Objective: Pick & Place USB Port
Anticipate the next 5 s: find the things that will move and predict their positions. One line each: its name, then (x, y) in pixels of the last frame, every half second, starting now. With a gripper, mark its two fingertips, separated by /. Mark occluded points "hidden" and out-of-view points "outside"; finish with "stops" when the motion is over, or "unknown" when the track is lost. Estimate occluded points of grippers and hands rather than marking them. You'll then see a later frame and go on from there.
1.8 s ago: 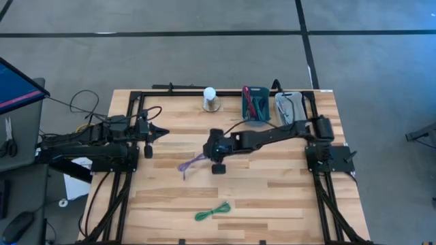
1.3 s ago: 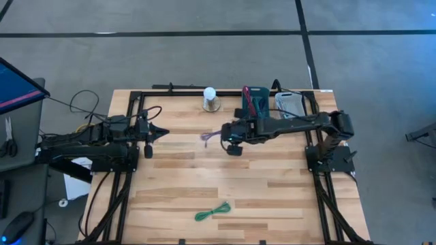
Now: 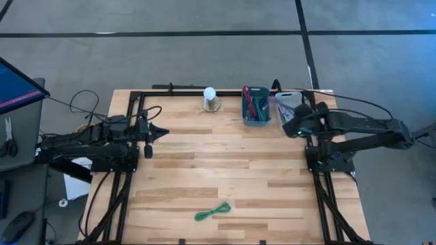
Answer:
purple USB cable: (278, 103) (290, 102) (294, 107) (296, 114) stops
robot's right gripper: (295, 113)/(297, 112) (304, 110)/(306, 109) (306, 122)/(308, 121) (304, 122)/(306, 121) (301, 122)/(306, 120) (294, 121)/(305, 118) (265, 132)/(268, 127) (239, 147)/(237, 139) (228, 170)/(226, 165) (230, 193)/(230, 186) (228, 210)/(228, 202)

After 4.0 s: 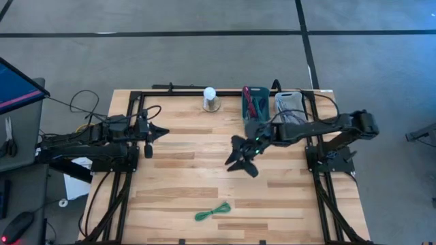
green USB cable: (213, 212) (213, 212) (213, 212) (213, 212) (213, 213) (212, 209) (223, 176) (247, 141) (262, 128) (278, 115) (287, 107)
robot's right gripper: (228, 170)/(226, 165) (230, 193)/(230, 186) (228, 210)/(228, 202) (228, 212)/(228, 205) (230, 207)/(230, 206) (229, 202)/(229, 202) (239, 174)/(239, 174) (264, 143)/(264, 143) (283, 125)/(283, 125) (301, 119)/(301, 119) (304, 111)/(304, 111)

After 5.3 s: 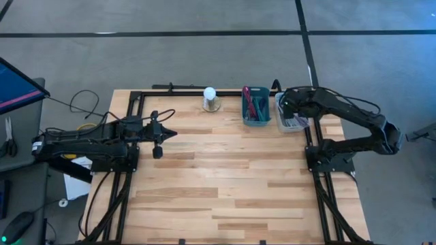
robot's left gripper: (177, 133)/(177, 134) (177, 133)/(177, 134) (177, 133)/(177, 134) (177, 133)/(177, 134) (178, 131)/(178, 132) (179, 127)/(179, 128) (179, 126)/(179, 127) (166, 131)/(166, 132) (152, 135)/(152, 135) (141, 138)/(140, 139) (137, 144)/(137, 144)
robot's right gripper: (304, 109)/(304, 109) (300, 113)/(300, 113) (298, 114)/(300, 113) (294, 111)/(299, 109) (281, 112)/(286, 109) (278, 117)/(282, 114) (260, 115)/(263, 110) (276, 116)/(279, 111) (293, 121)/(294, 117) (306, 120)/(306, 115) (310, 125)/(309, 120)

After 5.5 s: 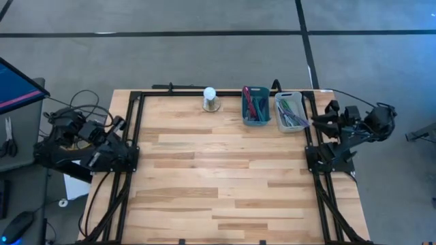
robot's left gripper: (127, 151)/(127, 151) (149, 156)/(148, 157) (162, 161)/(162, 161) (166, 162)/(166, 163) stops
robot's right gripper: (311, 124)/(310, 119) (299, 131)/(299, 126) (292, 134)/(292, 129) (287, 137)/(287, 133) (282, 132)/(283, 128) (284, 148)/(283, 142) (281, 143)/(281, 138) (275, 144)/(275, 139) stops

